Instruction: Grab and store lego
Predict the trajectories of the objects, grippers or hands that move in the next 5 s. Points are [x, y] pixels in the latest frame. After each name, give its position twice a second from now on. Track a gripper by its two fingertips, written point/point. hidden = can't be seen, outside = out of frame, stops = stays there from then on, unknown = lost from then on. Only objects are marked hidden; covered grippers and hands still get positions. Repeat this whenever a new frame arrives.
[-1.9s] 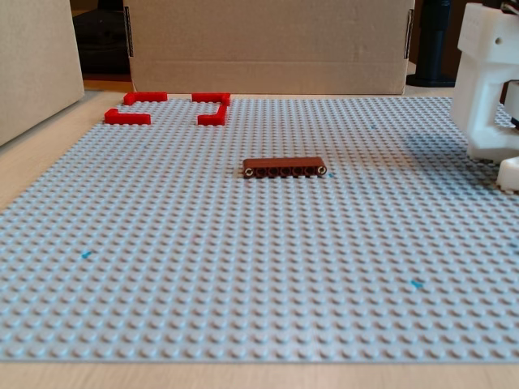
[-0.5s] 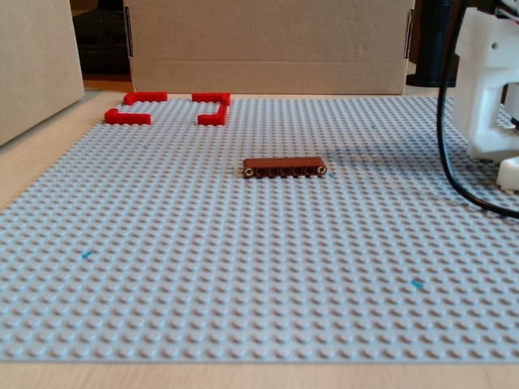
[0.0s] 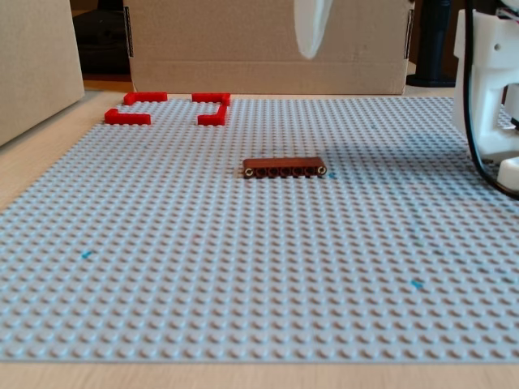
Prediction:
white robot gripper: [308, 58]/[311, 55] [290, 109]/[293, 105] [289, 113]/[292, 108] [284, 132]/[289, 125] [282, 153]/[286, 143] [283, 169]/[287, 155] [290, 175]/[292, 159] [296, 182]/[297, 162] [272, 170]/[280, 158] [276, 173]/[282, 160] [273, 175]/[280, 162]

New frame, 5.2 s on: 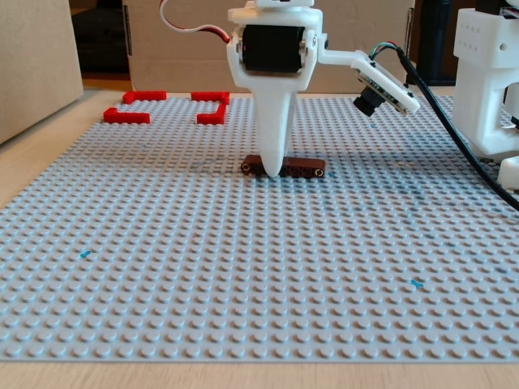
brown lego beam: [283, 166] [274, 138] [236, 96] [198, 55] [187, 71] [185, 76] [185, 92] [186, 107] stops
white robot gripper: [272, 176]/[280, 163] [261, 146]/[273, 133] [222, 102]/[238, 93] [184, 58]/[203, 53] [173, 75]/[192, 70] [169, 80]/[189, 75] [162, 56]/[177, 54] [156, 33]/[165, 34] outside outside outside

